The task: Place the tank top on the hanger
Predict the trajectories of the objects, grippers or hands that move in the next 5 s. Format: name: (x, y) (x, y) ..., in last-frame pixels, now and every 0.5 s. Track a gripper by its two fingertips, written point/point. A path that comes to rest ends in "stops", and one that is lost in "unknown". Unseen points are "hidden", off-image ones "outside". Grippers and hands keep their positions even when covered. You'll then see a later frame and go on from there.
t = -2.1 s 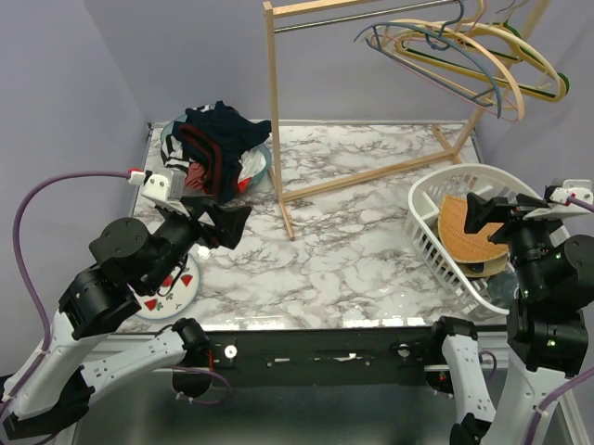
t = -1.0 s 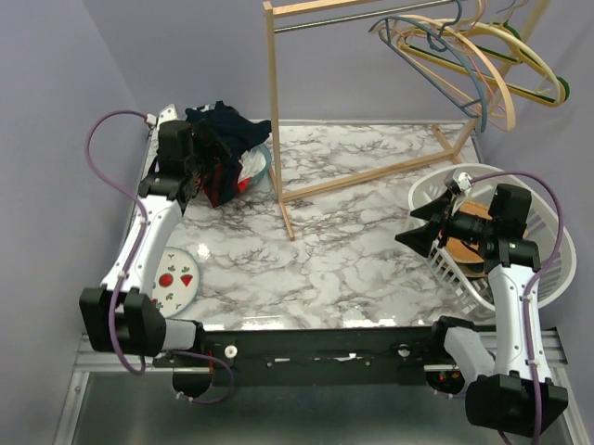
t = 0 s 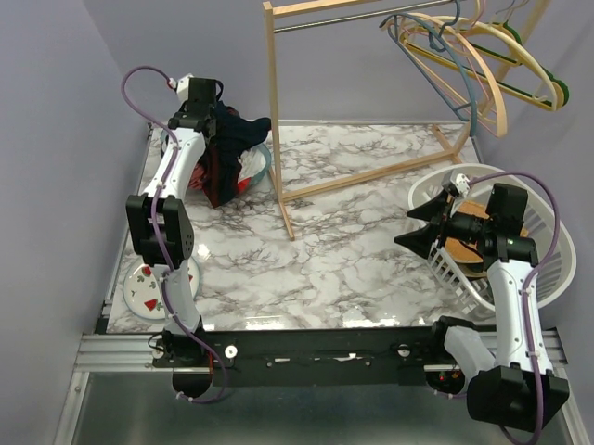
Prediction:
navy tank top: (226, 146) (217, 130) (194, 150) (217, 176) (270, 207) (330, 244) (331, 252) (329, 251) (329, 250) (330, 247) (335, 245)
robot's left gripper: (209, 131)/(209, 131) (182, 80)/(182, 80) (149, 40)/(149, 40) (181, 81)/(181, 81) (270, 117)/(270, 117) (337, 166)/(337, 166) (295, 203)/(322, 204) (270, 229)/(299, 232) (267, 263)/(294, 261) (278, 272)/(302, 273) (287, 265)/(308, 267)
robot's right gripper: (395, 237)/(407, 214) (396, 243)/(408, 217) (397, 242)/(411, 215) (398, 243)/(413, 216) (399, 244)/(415, 216) (400, 248)/(416, 220) (378, 282)/(383, 252) (356, 302)/(350, 269) (345, 304)/(344, 291) (347, 259)/(347, 259) (360, 237)/(360, 237)

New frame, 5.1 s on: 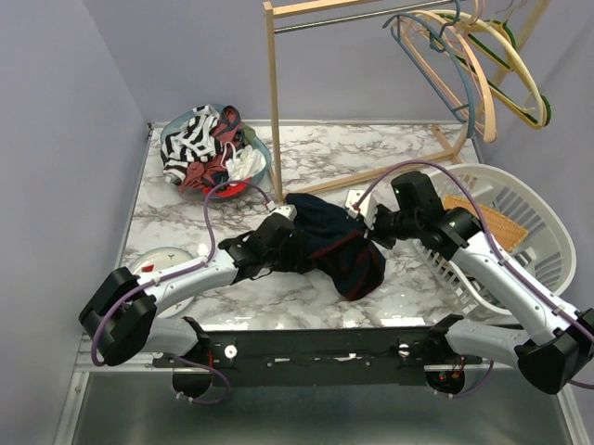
navy tank top: (336, 245) (338, 244) (340, 237) (344, 210) (343, 240) (340, 261) (337, 273) stops
robot's left gripper: (287, 261)/(306, 263) (284, 255)/(302, 258) (300, 214)/(300, 214) (290, 156)/(290, 156) (303, 172)/(303, 172) (301, 246)/(301, 246) (279, 215)/(308, 227) (270, 213)/(300, 229) (266, 221)/(295, 236) stops
robot's right gripper: (361, 235)/(361, 235) (364, 225)/(364, 225) (379, 205)/(379, 205) (425, 155)/(425, 155) (422, 177)/(422, 176) (390, 237)/(392, 234) (398, 224)/(418, 195) (416, 196)/(442, 168) (453, 103)/(482, 89) (456, 85)/(481, 78) (456, 85)/(474, 81)

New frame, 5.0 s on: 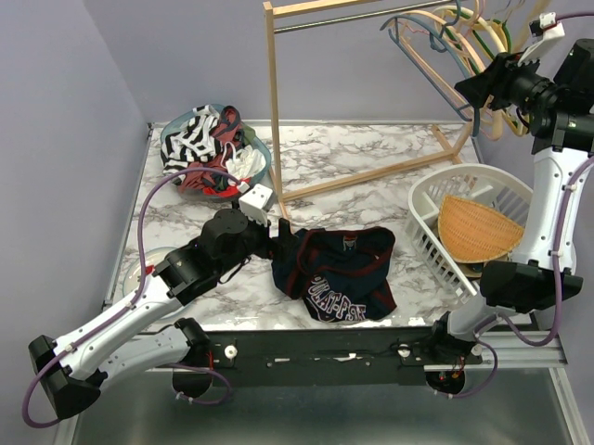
blue plastic hanger: (437, 61) (437, 59) (438, 57) (442, 58) (428, 81) (390, 157) (366, 222) (356, 243) (355, 248) (356, 259) (363, 260)
robot's left gripper: (269, 223)/(298, 237) (270, 224)/(299, 237) (272, 224)/(301, 236) (271, 221)/(300, 234) (275, 213)/(304, 229) (277, 204)/(299, 236) (289, 207)/(301, 245) (311, 212)/(314, 237) (313, 244)/(313, 244) (326, 257)/(326, 257) (324, 261)/(324, 261)
robot's right gripper: (456, 85)/(474, 81) (447, 87)/(449, 87) (450, 82)/(453, 81) (456, 83)/(460, 81) (448, 104)/(452, 101) (426, 189)/(429, 186) (407, 244)/(408, 239) (395, 258)/(395, 254) (389, 257)/(389, 253) (373, 272)/(369, 254) (367, 260)/(367, 259)

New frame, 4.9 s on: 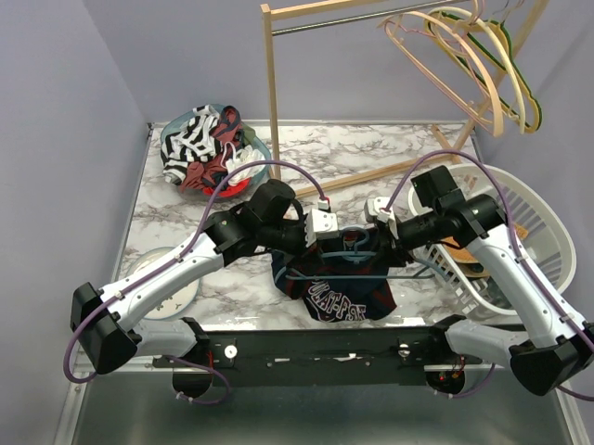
blue plastic hanger: (358, 261) (377, 255) (388, 250) (393, 252) (395, 255) (389, 251) (372, 235) (360, 228) (352, 228) (338, 241) (338, 242)
robot's left gripper: (324, 260)/(324, 260) (311, 223)/(324, 252) (282, 225)/(306, 237) (293, 237)/(307, 240) (306, 233)/(306, 233) (314, 220)/(314, 220) (328, 206)/(328, 206) (326, 208)/(327, 209) (297, 196)/(316, 225) (310, 219)/(315, 254) (315, 248)/(315, 248)
robot's right gripper: (368, 266)/(367, 259) (383, 253)/(383, 251) (406, 253)/(407, 252) (406, 255)/(407, 253) (405, 257)/(406, 255) (397, 255)/(398, 253) (384, 237)/(385, 235) (376, 230)/(376, 228) (370, 227)/(369, 226) (354, 241)/(354, 239) (354, 241)/(354, 239)

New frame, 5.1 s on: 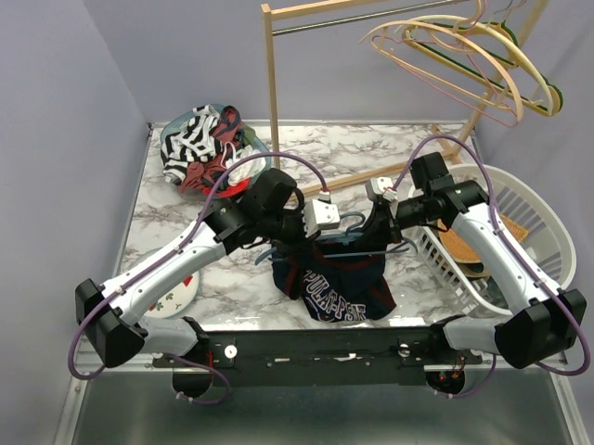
navy tank top: (335, 275) (337, 277) (337, 277) (337, 277) (337, 277) (338, 273) (339, 270) (340, 270) (342, 267) (345, 260) (344, 261)
blue plastic hanger: (338, 242) (321, 255) (323, 254) (324, 257) (323, 254) (316, 247) (316, 236) (318, 234) (322, 234) (331, 230) (334, 228)
robot's left gripper: (315, 249)/(315, 249) (295, 265)/(295, 265) (294, 262)/(294, 263) (295, 263)/(295, 263) (295, 263)/(295, 263) (290, 252)/(290, 253) (288, 245)/(289, 246) (289, 244)/(290, 245) (291, 246)/(291, 246) (312, 235)/(313, 236) (309, 234)/(309, 235)
robot's right gripper: (354, 242)/(354, 240) (369, 232)/(374, 209) (371, 236)/(383, 222) (374, 249)/(383, 236) (379, 248)/(382, 245) (387, 223)/(387, 223) (394, 218)/(394, 218) (397, 216)/(397, 216) (402, 211)/(402, 211) (391, 214)/(391, 211) (409, 232)/(423, 195)

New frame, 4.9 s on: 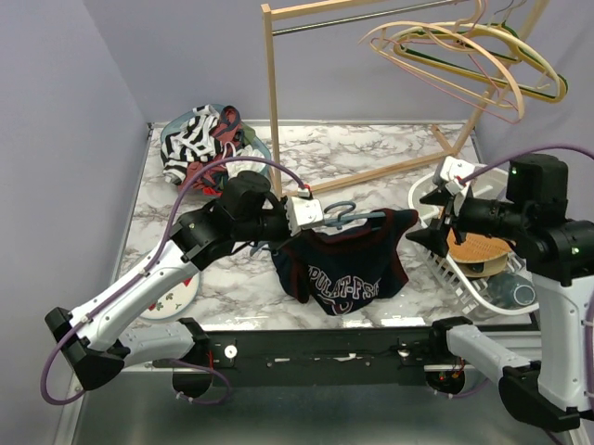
navy tank top: (343, 261) (344, 265) (344, 267) (347, 258) (355, 202) (356, 153) (340, 151) (335, 147) (329, 145) (319, 151) (322, 153)
blue plastic hanger: (333, 226) (340, 236) (344, 239) (358, 220) (386, 144) (381, 74) (345, 78) (335, 72) (325, 68) (307, 79) (311, 79)
robot's left gripper: (309, 234)/(309, 235) (314, 242)/(314, 243) (316, 245)/(317, 246) (291, 185)/(308, 222) (252, 198)/(277, 227) (251, 219)/(277, 243) (253, 220)/(279, 243) (252, 221)/(278, 244) (252, 221)/(278, 244) (253, 221)/(278, 244) (256, 220)/(282, 242)
robot's right gripper: (405, 233)/(419, 200) (400, 239)/(404, 204) (382, 248)/(381, 243) (394, 239)/(395, 235) (417, 163)/(420, 159) (400, 101)/(404, 97) (366, 102)/(369, 98) (360, 96)/(364, 93) (348, 92)/(351, 88) (330, 103)/(341, 91) (364, 115)/(394, 83)

